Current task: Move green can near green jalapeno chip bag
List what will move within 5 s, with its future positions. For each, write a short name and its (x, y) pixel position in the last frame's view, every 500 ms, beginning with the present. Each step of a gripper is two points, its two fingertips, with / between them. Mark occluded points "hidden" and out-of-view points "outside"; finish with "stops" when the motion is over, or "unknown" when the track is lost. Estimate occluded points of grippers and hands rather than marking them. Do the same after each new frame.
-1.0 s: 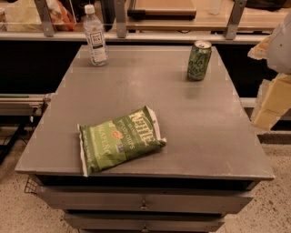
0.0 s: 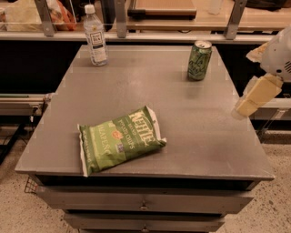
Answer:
green soda can: (199, 61) (199, 61) (199, 61) (199, 61) (199, 61) (199, 61) (199, 61) (197, 61) (192, 61) (188, 62) (183, 70)
robot gripper: (236, 115)/(248, 56) (218, 94)/(238, 49) (194, 76)/(217, 44) (190, 71)/(209, 44) (187, 66)/(201, 44) (184, 63)/(196, 44) (185, 64)/(195, 46) (184, 61)/(189, 51) (179, 60)/(185, 50) (176, 61)/(181, 51) (171, 68)/(176, 57)

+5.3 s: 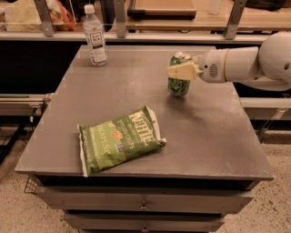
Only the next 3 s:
green soda can: (180, 75) (173, 86) (165, 91) (161, 97) (159, 101) stops
green jalapeno chip bag: (120, 141) (120, 141) (120, 141) (115, 144) (112, 147) stops
robot gripper: (168, 72)/(173, 61) (161, 84)/(167, 72) (154, 90)/(159, 78) (149, 97)/(155, 83) (146, 104)/(154, 87) (155, 110)/(167, 80) (177, 104)/(191, 69)

